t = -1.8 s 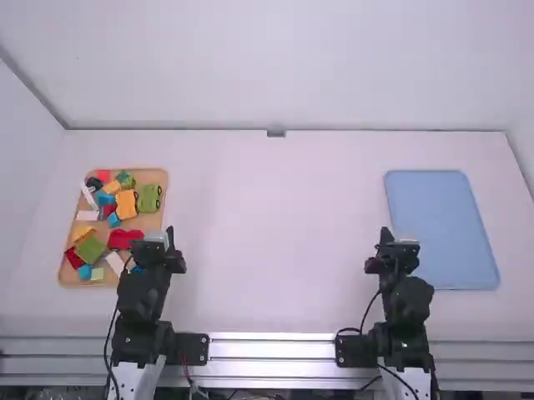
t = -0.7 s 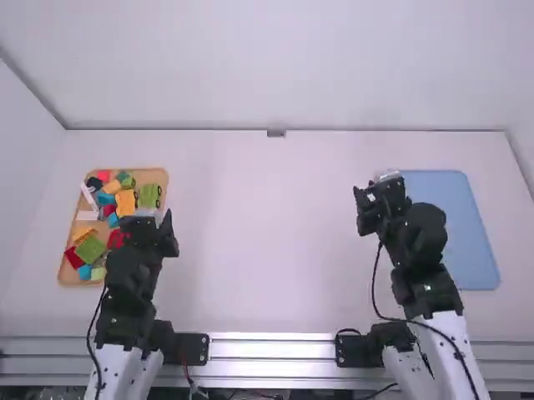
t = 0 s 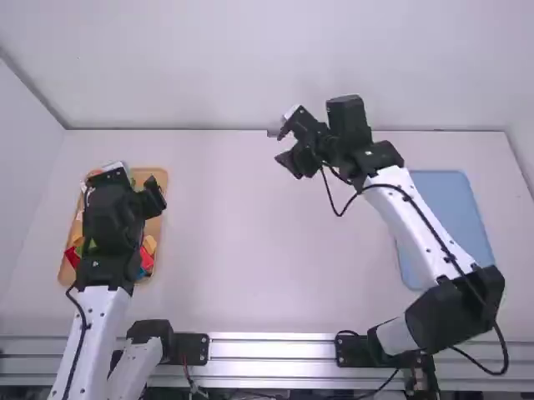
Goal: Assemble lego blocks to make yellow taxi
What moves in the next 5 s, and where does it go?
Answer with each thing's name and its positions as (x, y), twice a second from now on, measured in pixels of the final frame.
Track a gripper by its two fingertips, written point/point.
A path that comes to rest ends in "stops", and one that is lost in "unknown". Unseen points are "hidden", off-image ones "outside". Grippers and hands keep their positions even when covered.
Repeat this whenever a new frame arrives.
yellow wheeled car base: hidden (127, 204) (127, 204) (127, 204) (127, 204) (126, 205) (125, 206) (126, 205) (125, 203) (180, 194) (239, 210)
robot's left gripper: (125, 189)/(153, 180) (94, 183)/(129, 163) (86, 188)/(119, 163) (45, 214)/(72, 180) (75, 194)/(107, 173) (111, 197)/(138, 189) (112, 208)/(134, 200) (116, 212)/(138, 204) (122, 215)/(136, 210) (152, 185)/(170, 186) (248, 217)/(256, 232)
robot's right gripper: (277, 158)/(294, 136) (233, 182)/(237, 149) (221, 170)/(222, 135) (213, 171)/(214, 136) (208, 168)/(211, 134) (201, 175)/(205, 140) (202, 174)/(205, 139) (202, 174)/(205, 139) (203, 176)/(206, 142) (227, 180)/(227, 149) (271, 187)/(269, 147)

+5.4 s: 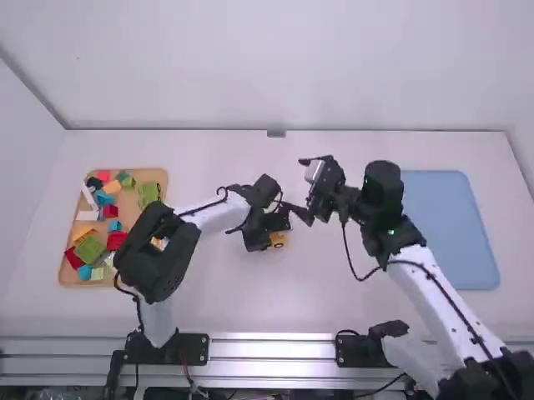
robot's left gripper: (259, 230)/(263, 247) (257, 225)/(263, 255) (202, 179)/(229, 198) (102, 216)/(137, 197) (78, 246)/(98, 211) (92, 234)/(113, 202) (140, 238)/(165, 223) (138, 244)/(155, 233) (142, 247)/(156, 237) (145, 253)/(155, 246) (140, 256)/(148, 249)
robot's right gripper: (281, 199)/(298, 161) (288, 203)/(310, 169) (252, 189)/(261, 151) (221, 187)/(220, 148) (213, 195)/(210, 155) (220, 187)/(221, 149) stops

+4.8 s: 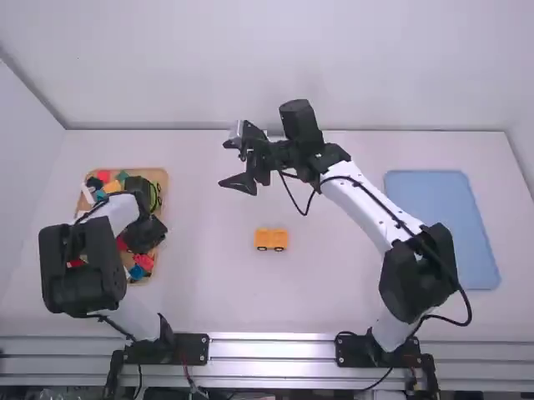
small yellow brick: (149, 249) (145, 250) (144, 250) (150, 247) (146, 234) (147, 234) (148, 233) hidden hidden hidden hidden
robot's left gripper: (145, 252)/(154, 245) (133, 253)/(142, 243) (136, 255)/(150, 239) (144, 250)/(151, 241) (123, 234)/(138, 217) (126, 237)/(143, 218) (144, 240)/(160, 221) (145, 241)/(152, 223) (147, 244)/(152, 227) (146, 244)/(152, 226) (152, 237)/(156, 227)

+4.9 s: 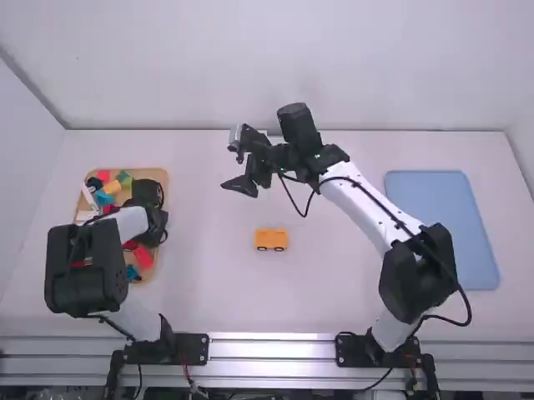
green wheeled car base: (151, 193) (153, 184) stops
robot's left gripper: (152, 238)/(156, 226) (150, 238)/(155, 226) (143, 247)/(157, 218) (119, 218)/(140, 190) (76, 220)/(104, 193) (96, 205)/(132, 202) (115, 210)/(139, 212) (116, 216)/(137, 217) (120, 219)/(139, 221) (112, 224)/(138, 223) (125, 207)/(139, 206)

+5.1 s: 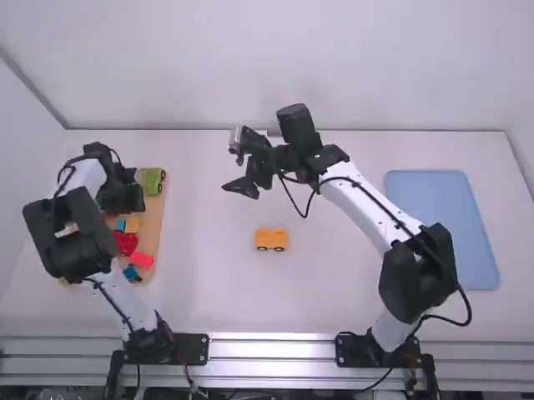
small yellow brick: (132, 224) (132, 224) (132, 224) (132, 224) (133, 225) (128, 223) (192, 173) (226, 168) (243, 177) (250, 179) (251, 182)
robot's left gripper: (130, 210)/(144, 209) (131, 223)/(143, 221) (123, 222)/(141, 218) (125, 226)/(141, 223) (130, 228)/(140, 227) (133, 224)/(142, 221) (185, 176)/(194, 180) (228, 167)/(233, 176) (247, 179)/(251, 188) (253, 179)/(256, 188) (255, 180)/(258, 190)
robot's right gripper: (224, 187)/(229, 151) (225, 187)/(231, 152) (225, 187)/(231, 151) (225, 187)/(231, 152) (225, 187)/(231, 152) (226, 185)/(233, 150) (231, 167)/(236, 135) (247, 181)/(238, 150) (241, 185)/(242, 143) (259, 192)/(256, 161) (253, 194)/(249, 171)

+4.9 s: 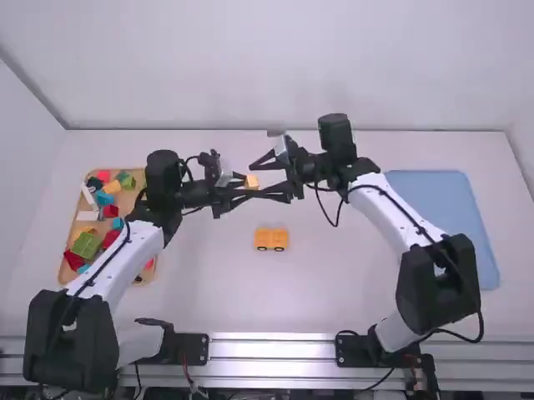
small yellow brick: (251, 182) (252, 181) (253, 179) (256, 176) (276, 164) (290, 196) (305, 229) (311, 242) stops
robot's left gripper: (255, 180)/(258, 191) (256, 180)/(258, 190) (257, 177)/(259, 188) (255, 163)/(262, 201) (241, 172)/(259, 199) (236, 170)/(256, 195) (233, 172)/(254, 197) (233, 176)/(254, 200) (232, 175)/(254, 200) (216, 178)/(242, 197) (249, 190)/(259, 222)
robot's right gripper: (255, 194)/(251, 168) (251, 187)/(249, 173) (251, 186)/(248, 173) (249, 183)/(247, 173) (271, 161)/(277, 154) (303, 215)/(309, 208) (296, 235)/(298, 227) (301, 256)/(307, 228) (289, 224)/(295, 195) (294, 213)/(300, 180) (295, 225)/(304, 192)

